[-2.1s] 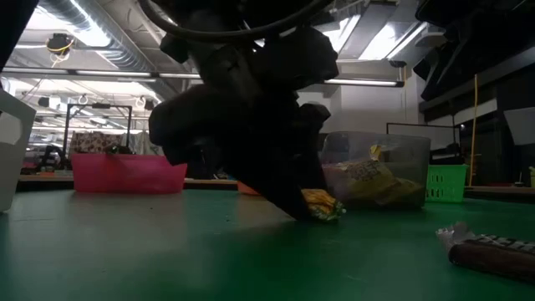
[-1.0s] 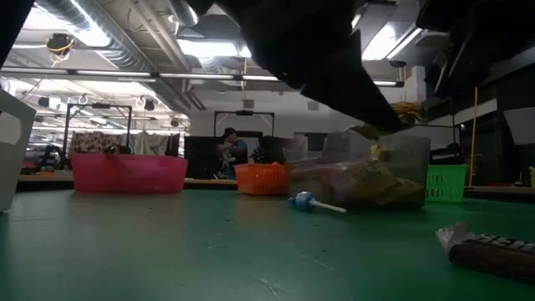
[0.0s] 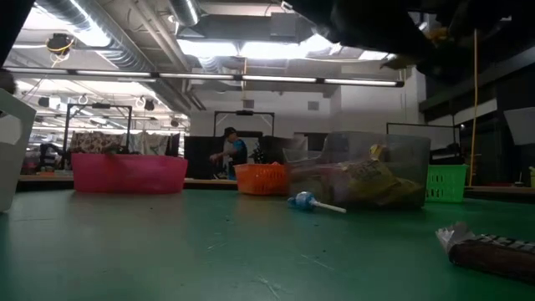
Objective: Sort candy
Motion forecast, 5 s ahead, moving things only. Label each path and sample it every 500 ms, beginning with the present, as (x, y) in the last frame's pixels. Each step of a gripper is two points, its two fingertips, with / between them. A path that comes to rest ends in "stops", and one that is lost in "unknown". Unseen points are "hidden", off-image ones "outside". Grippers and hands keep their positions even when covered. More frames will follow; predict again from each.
yellow snack packet: (420, 49) (427, 38) (429, 40) (436, 78) hidden hidden hidden hidden hidden hidden hidden
blue lollipop: (310, 202) (310, 202) (310, 202) (310, 202) (310, 202) (310, 202) (310, 202) (310, 202) (310, 202) (306, 202) (283, 202)
robot's left gripper: (415, 52)/(425, 53) (423, 34)/(434, 35) (422, 34)/(436, 34) (412, 41)/(437, 37) (413, 41)/(437, 37) (414, 36)/(438, 31) (413, 67)/(423, 69) (361, 151)/(346, 160) (349, 191)/(331, 202) (330, 215)/(316, 222) (321, 220)/(320, 221)
robot's right gripper: (425, 7)/(409, 59) (424, 4)/(409, 54) (420, 18)/(413, 43) (424, 64)/(419, 80) (421, 133)/(423, 132) (416, 139)/(419, 136) (417, 143)/(422, 138) (417, 143)/(421, 142) stops

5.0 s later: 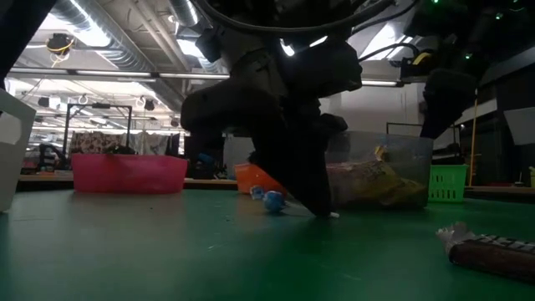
blue lollipop: (283, 202) (312, 185) (338, 162) (360, 130) (381, 99) (361, 104) hidden hidden hidden hidden hidden
robot's left gripper: (321, 220)/(320, 221) (329, 215)/(329, 215) (418, 136)/(418, 136) (457, 65)/(457, 65) (403, 74)/(403, 74) (375, 89)/(375, 89) (374, 134)/(374, 134) (369, 137)/(377, 135) (347, 107)/(353, 102) (330, 26)/(330, 6) outside
robot's right gripper: (419, 143)/(421, 145) (425, 141)/(425, 147) (443, 131)/(440, 147) (424, 88)/(421, 109) (397, 10)/(393, 39) outside/(382, 27) outside/(377, 26) (374, 4)/(372, 33) outside outside outside/(506, 59)

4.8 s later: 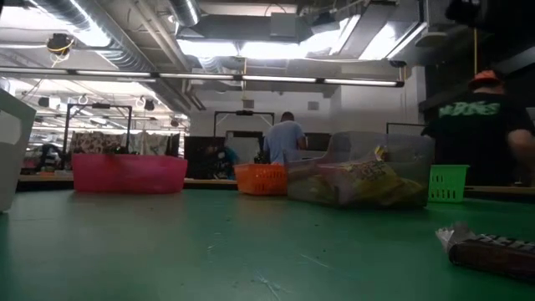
robot's right gripper: outside/(501, 6) (533, 48)/(514, 117) outside outside outside outside outside outside outside outside outside

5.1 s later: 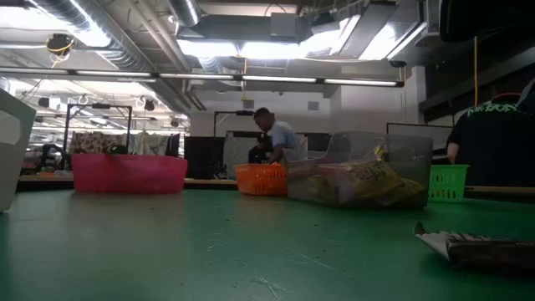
brown Hershey's chocolate bar: (487, 250) (489, 247) (476, 237) (398, 203) (256, 150) (125, 60) hidden hidden hidden hidden hidden
robot's right gripper: outside outside outside (442, 210)/(434, 203) (276, 173)/(283, 173) outside outside outside outside outside outside

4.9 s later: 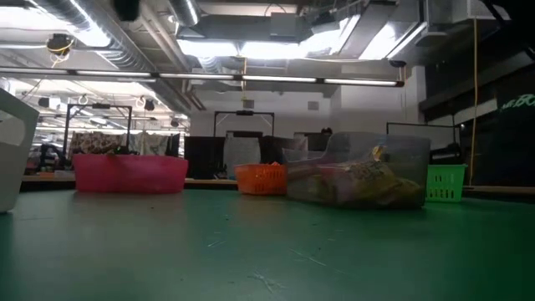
robot's left gripper: outside outside outside (131, 4)/outside (136, 19)/(128, 7) (151, 54)/(147, 45) (153, 80)/(148, 73) (151, 78)/(145, 71) (149, 82)/(142, 75) (143, 91)/(133, 84) (139, 89)/(127, 81)
robot's right gripper: outside outside outside outside outside outside (473, 12)/(472, 13) (462, 41)/(461, 42) (442, 63)/(442, 64) (432, 70)/(432, 70) (425, 74)/(425, 74)

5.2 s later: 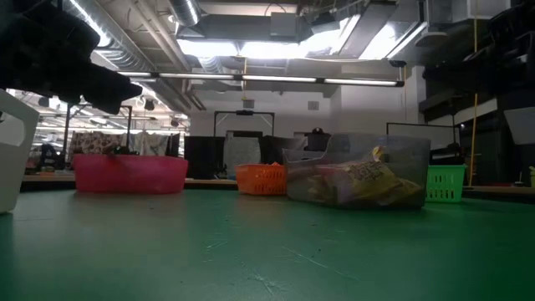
robot's left gripper: (139, 89)/(127, 81) (139, 89)/(127, 82) (144, 93)/(135, 87) (144, 93)/(135, 87) (142, 74)/(133, 66) (137, 51)/(127, 41) (136, 48)/(126, 38) (136, 48)/(126, 38) (136, 69)/(126, 64) stops
robot's right gripper: (425, 74)/(425, 74) (416, 85)/(415, 85) (412, 91)/(412, 92) (412, 92)/(412, 92) (412, 91)/(412, 92) (412, 91)/(412, 91) (413, 87)/(413, 87) stops

